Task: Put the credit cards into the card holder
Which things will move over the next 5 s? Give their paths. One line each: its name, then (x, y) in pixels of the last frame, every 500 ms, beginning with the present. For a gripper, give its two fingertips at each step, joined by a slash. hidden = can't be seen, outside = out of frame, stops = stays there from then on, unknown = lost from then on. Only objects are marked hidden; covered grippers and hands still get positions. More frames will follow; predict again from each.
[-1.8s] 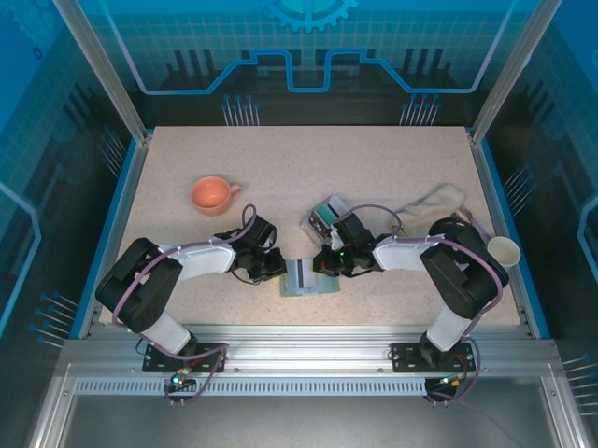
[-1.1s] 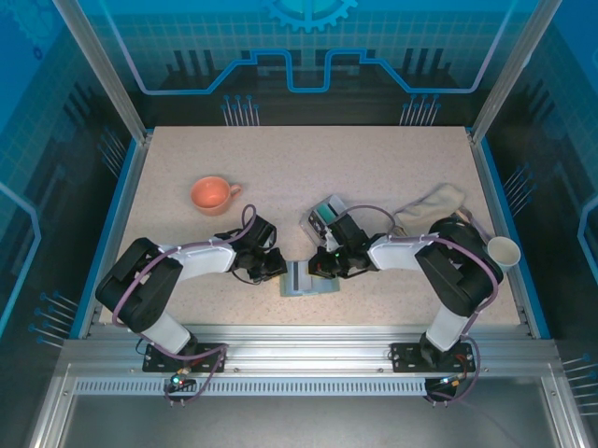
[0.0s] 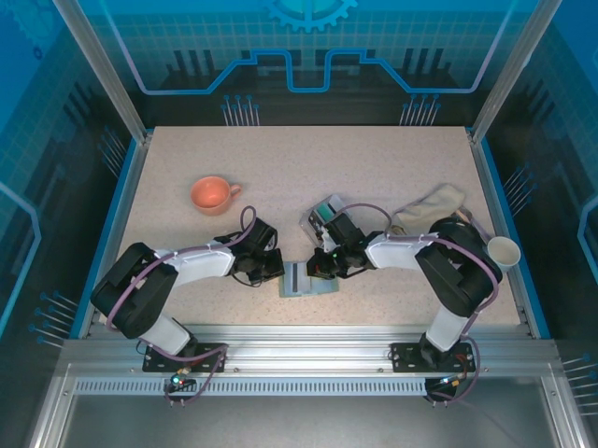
white card with black stripe: (301, 277) (299, 278) (296, 280) (292, 281) (289, 282) stops
robot's left gripper: (280, 273)/(280, 273) (274, 274)/(276, 274) (262, 278)/(269, 275) (261, 279)/(264, 278) (263, 279)/(263, 279) (263, 279)/(263, 279) (264, 279)/(264, 279) (263, 279)/(264, 279) (261, 273)/(270, 270) (264, 256)/(279, 249) (265, 255)/(281, 247)
robot's right gripper: (307, 275)/(308, 275) (307, 276)/(307, 276) (304, 277)/(304, 277) (301, 277)/(301, 277) (290, 276)/(292, 276) (295, 277)/(299, 278) (292, 279)/(296, 279) (287, 278)/(293, 279) (318, 210)/(332, 208) (314, 220)/(324, 214) (316, 225)/(325, 218)

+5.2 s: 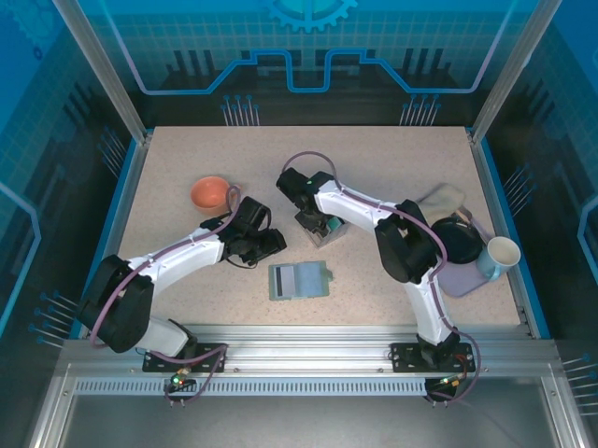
robot's right gripper: (317, 224)/(326, 216) (320, 220)/(327, 214) (323, 218)/(326, 215) (323, 217)/(327, 214) (323, 218)/(329, 212) (326, 217)/(332, 211) (328, 215)/(332, 211) (329, 214)/(332, 211) (329, 212)/(333, 208) (327, 215)/(334, 209) (332, 216)/(337, 210)

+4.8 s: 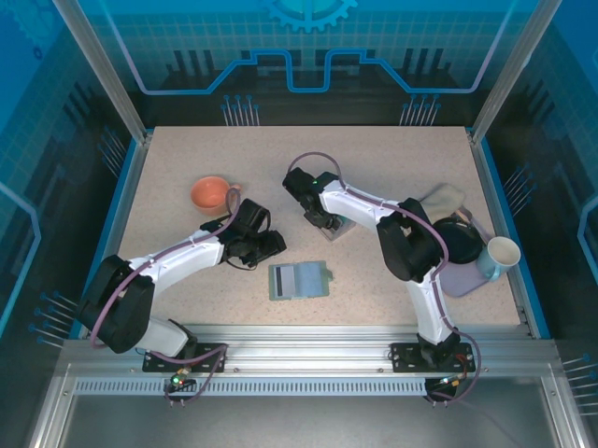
clear plastic card box: (333, 216) (336, 213) (340, 210) (330, 219) (320, 228) (314, 233) (312, 233) (312, 233) (314, 231) (317, 230) (318, 230)
robot's right gripper: (329, 217)/(335, 211) (334, 214)/(338, 210) (335, 211)/(337, 209) (334, 213)/(334, 213) (312, 228)/(312, 228) (308, 232)/(316, 226) (305, 239)/(314, 229) (308, 231)/(315, 224) (310, 229)/(314, 224) (315, 227)/(316, 225) (316, 225)/(319, 222)

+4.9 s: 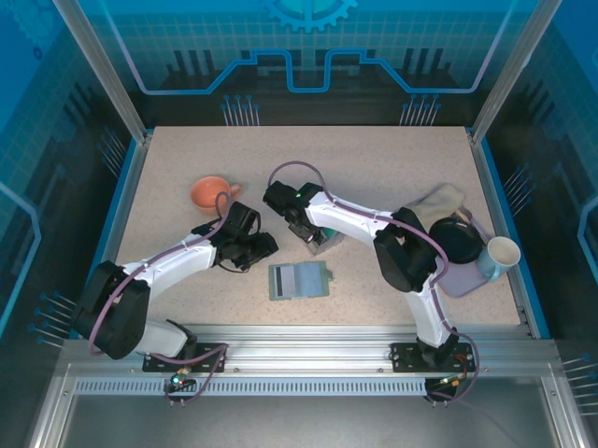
clear plastic card box: (319, 230) (318, 230) (321, 227) (327, 222) (328, 221) (328, 221) (316, 229) (306, 236) stops
black credit card: (313, 234) (313, 234) hidden hidden (325, 226) (325, 226) (312, 234) (301, 240) hidden hidden hidden
robot's left gripper: (257, 259)/(273, 250) (257, 259)/(273, 250) (257, 259)/(273, 250) (257, 259)/(273, 250) (257, 259)/(273, 250) (257, 259)/(273, 250) (254, 256)/(269, 245) (267, 250)/(280, 238) (265, 251)/(276, 237) (255, 252)/(266, 237) (255, 253)/(266, 238)
robot's right gripper: (318, 223)/(318, 223) (314, 231)/(320, 223) (316, 227)/(321, 221) (319, 224)/(321, 221) (320, 221)/(321, 220) (321, 223)/(321, 223) (302, 232)/(302, 232) (298, 238)/(306, 233) (297, 241)/(307, 230) (300, 237)/(309, 224) (303, 234)/(311, 222)

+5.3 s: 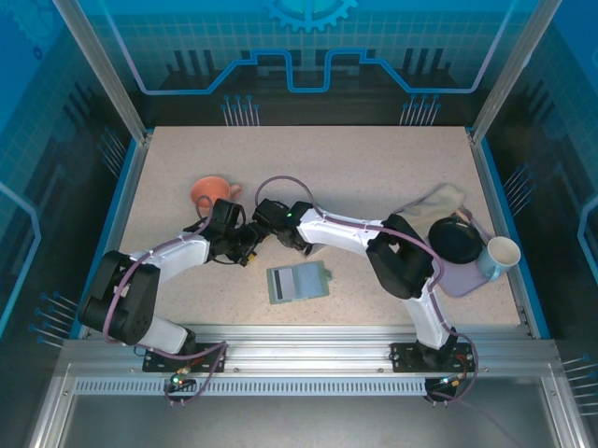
black credit card: hidden hidden (310, 231) (311, 228) (311, 228) (311, 228) (311, 228) (312, 225) (323, 212) (313, 218) (308, 214)
robot's left gripper: (255, 253)/(266, 238) (255, 254)/(266, 239) (254, 254)/(265, 239) (259, 245)/(271, 230) (264, 244)/(275, 229) (265, 248)/(277, 232) (265, 248)/(277, 233) (264, 249)/(276, 234) (267, 239)/(279, 224) (292, 232)/(300, 220) (299, 225)/(303, 219)
robot's right gripper: (305, 232)/(312, 223) (310, 226)/(311, 225) (311, 224)/(311, 224) (321, 210)/(321, 210) (320, 218)/(320, 218) (311, 225)/(327, 216) (317, 228)/(328, 218) (326, 216)/(326, 216) (338, 207)/(338, 207) (320, 220)/(320, 220) (312, 217)/(312, 217)

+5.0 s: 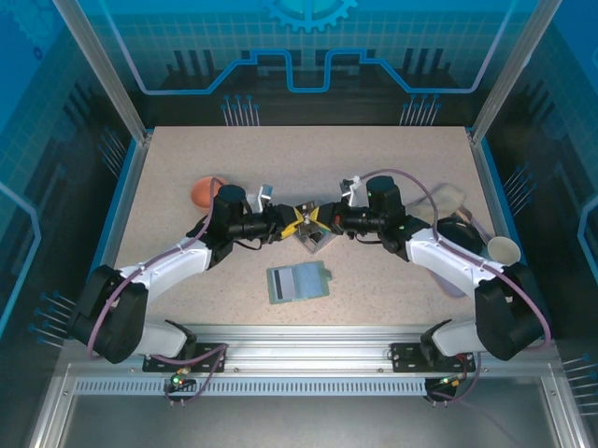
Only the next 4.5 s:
black credit card: (307, 214) (303, 225) (285, 271) (287, 274) (288, 277) (286, 278) (286, 278) (289, 277) (293, 279) (298, 278)
robot's left gripper: (300, 224)/(303, 218) (297, 225)/(297, 225) (280, 269)/(280, 269) (282, 273)/(282, 273) (283, 278)/(283, 278) (280, 279)/(280, 279) (281, 276)/(281, 276) (283, 278)/(283, 278) (288, 281)/(288, 281) (294, 279)/(294, 279)
robot's right gripper: (312, 217)/(312, 217) (313, 226)/(320, 232) (310, 274)/(332, 271) (324, 277)/(335, 274) (330, 278)/(331, 278) stops

